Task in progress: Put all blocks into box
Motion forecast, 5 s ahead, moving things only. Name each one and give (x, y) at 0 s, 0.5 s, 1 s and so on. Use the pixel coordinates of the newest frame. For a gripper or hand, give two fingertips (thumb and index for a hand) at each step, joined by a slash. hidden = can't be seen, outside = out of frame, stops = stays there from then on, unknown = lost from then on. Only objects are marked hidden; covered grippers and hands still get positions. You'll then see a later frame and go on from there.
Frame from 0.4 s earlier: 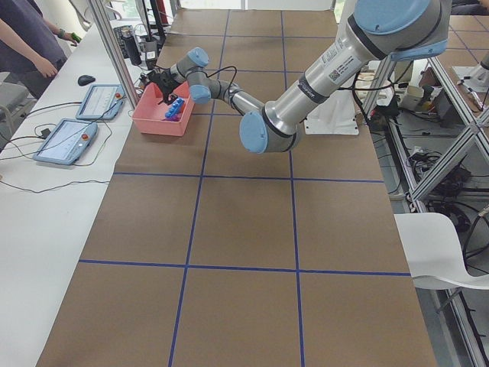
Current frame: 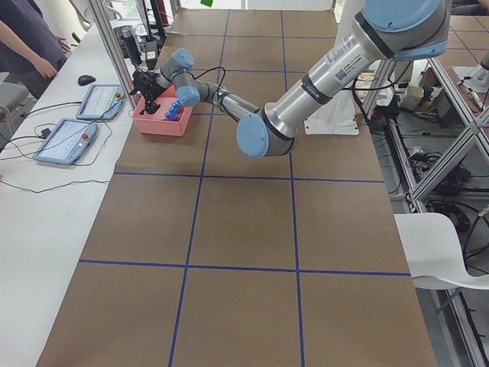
green block: (206, 2) (188, 24) (170, 47) (164, 72) (170, 98) (174, 117) stops
human hand on the left: (57, 71)/(53, 76) (57, 72)/(53, 77) (57, 72)/(53, 77) (57, 73)/(53, 77) (57, 73)/(53, 77) (57, 73)/(53, 78) (55, 75)/(51, 80) (54, 76)/(50, 81) (53, 77)/(49, 82) (52, 78)/(48, 84) (48, 82)/(44, 86)
human hand on the right: (66, 42)/(70, 50) (68, 42)/(72, 48) (69, 43)/(74, 47) (70, 43)/(75, 46) (70, 43)/(75, 46) (71, 42)/(75, 45) (73, 39)/(77, 44) (74, 36)/(76, 42) (73, 35)/(75, 40) (72, 33)/(75, 38) (73, 39)/(79, 41)
robot's left gripper: (141, 114)/(132, 96) (129, 142)/(124, 125) (123, 181)/(125, 164) (119, 212)/(126, 196) (116, 231)/(127, 215) (121, 256)/(136, 238) (134, 281)/(152, 260) (154, 266)/(169, 243) (180, 254)/(191, 230) (184, 258)/(194, 232) (195, 269)/(204, 243)
robot's right gripper: outside (186, 22)/(187, 19) (165, 43)/(166, 41) (161, 72)/(162, 69) (167, 86)/(168, 82) (169, 87)/(171, 78) (175, 64)/(175, 53) (183, 33)/(183, 24) (205, 17)/(203, 10) (220, 13)/(219, 7) (229, 11)/(229, 5)

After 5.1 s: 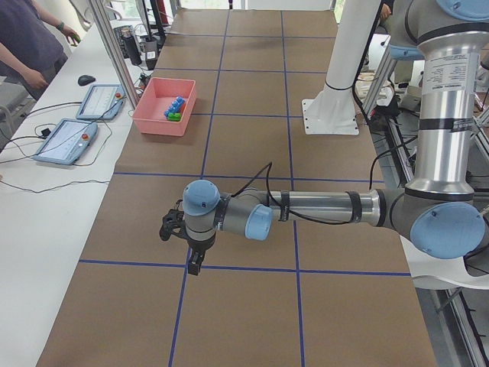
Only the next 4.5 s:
green-handled reacher tool: (75, 39) hidden hidden hidden hidden hidden (14, 17) (17, 26) (21, 36) (24, 42)
human hand on the left: (47, 83)/(44, 87) (49, 82)/(45, 87) (50, 81)/(47, 87) (49, 84)/(46, 90) (45, 90)/(41, 97) (41, 95)/(37, 103) (41, 94)/(35, 103) (41, 86)/(37, 96) (42, 78)/(39, 89) (42, 73)/(40, 84)
human hand on the right: (73, 41)/(80, 42) outside outside outside outside outside (14, 22)/(20, 26) (13, 14)/(18, 18) (13, 6)/(17, 9) (13, 2)/(16, 4)
robot's left gripper: (197, 270)/(206, 244) (199, 273)/(208, 247) (200, 273)/(208, 246) (204, 262)/(210, 235) (207, 257)/(213, 230) stops
robot's right gripper: (232, 11)/(232, 5) (241, 11)/(241, 5) (245, 8)/(245, 3) (244, 7)/outside (246, 7)/outside (248, 8)/(248, 1) stops

